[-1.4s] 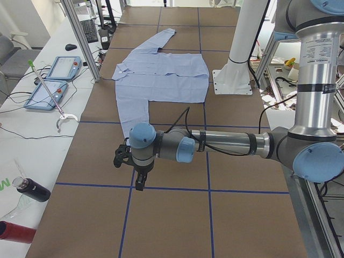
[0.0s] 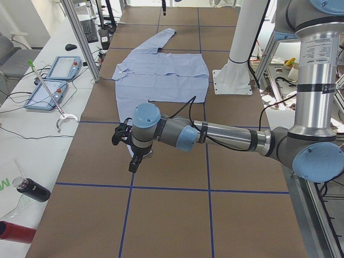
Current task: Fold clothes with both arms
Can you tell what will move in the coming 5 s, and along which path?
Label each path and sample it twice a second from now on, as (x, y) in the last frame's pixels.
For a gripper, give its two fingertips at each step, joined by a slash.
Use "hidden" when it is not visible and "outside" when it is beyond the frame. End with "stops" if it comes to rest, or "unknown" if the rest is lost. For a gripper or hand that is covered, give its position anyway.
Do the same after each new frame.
robot's left gripper: (135, 169)/(143, 152) (135, 164)/(144, 147) (134, 162)/(144, 145) (135, 160)/(144, 144) (136, 160)/(146, 144) stops
robot's right gripper: (165, 16)/(165, 12) (168, 23)/(168, 19) (171, 29)/(170, 26) (172, 31)/(172, 28) (174, 33)/(173, 29) stops

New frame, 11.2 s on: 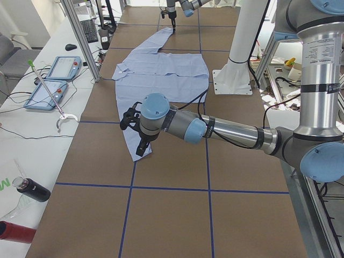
robot's right gripper: (175, 31)/(175, 31) (174, 30)/(174, 30) (170, 27)/(170, 27) (163, 22)/(163, 22) (156, 18)/(156, 18) (153, 32)/(153, 32) (146, 52)/(146, 52) (150, 69)/(150, 69) (154, 78)/(154, 78) (158, 85)/(155, 80) (154, 75)/(151, 68)

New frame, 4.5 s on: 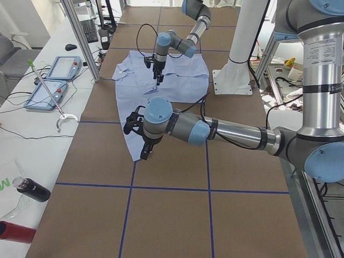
robot's left gripper: (146, 155)/(154, 138) (144, 152)/(151, 135) (142, 148)/(145, 131) (134, 156)/(134, 141) (140, 155)/(138, 143) (143, 154)/(141, 143) (144, 157)/(143, 146) (144, 158)/(142, 151) (143, 155)/(143, 153) (143, 148)/(143, 148) (143, 120)/(143, 120)
robot's right gripper: (158, 85)/(155, 80) (153, 74)/(151, 67) (150, 55)/(149, 48) (150, 40)/(149, 34) (150, 37)/(149, 31) (150, 36)/(148, 30) (149, 36)/(148, 30) (149, 36)/(148, 30) (149, 36)/(148, 30) (149, 36)/(148, 30) (152, 35)/(151, 28)

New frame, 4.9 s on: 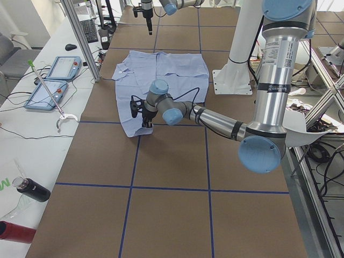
light blue shirt: (155, 84) (157, 81) (159, 79) (160, 78) stops
robot's left gripper: (144, 126)/(144, 126) (138, 83)/(138, 83) (140, 49)/(140, 49) (144, 48)/(144, 48) (151, 52)/(151, 52) (159, 48)/(159, 47) (160, 48)/(159, 47) (161, 48)/(160, 37) (161, 58)/(159, 47) (168, 67)/(166, 55) (171, 71)/(170, 58)
robot's right gripper: (151, 35)/(150, 29) (157, 30)/(156, 24) (164, 27)/(163, 21) (165, 27)/(164, 21) (165, 27)/(164, 21) (165, 27)/(164, 21) (164, 27)/(163, 21) (164, 27)/(163, 22) (165, 29)/(164, 23) (173, 41)/(173, 36) (188, 54)/(188, 48)

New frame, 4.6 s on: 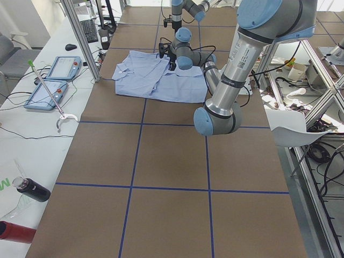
robot's left gripper: (169, 69)/(168, 57) (171, 71)/(170, 58) (171, 70)/(170, 58) (171, 70)/(170, 58) (171, 70)/(170, 58) (171, 70)/(170, 58) (172, 70)/(171, 58) (172, 70)/(171, 57) (172, 70)/(171, 57) (172, 70)/(171, 58) (177, 80)/(174, 68)
robot's right gripper: (177, 45)/(177, 40) (191, 56)/(191, 50) (197, 57)/(197, 50) (200, 56)/(200, 51) (202, 56)/(201, 51) (203, 56)/(202, 52) stops

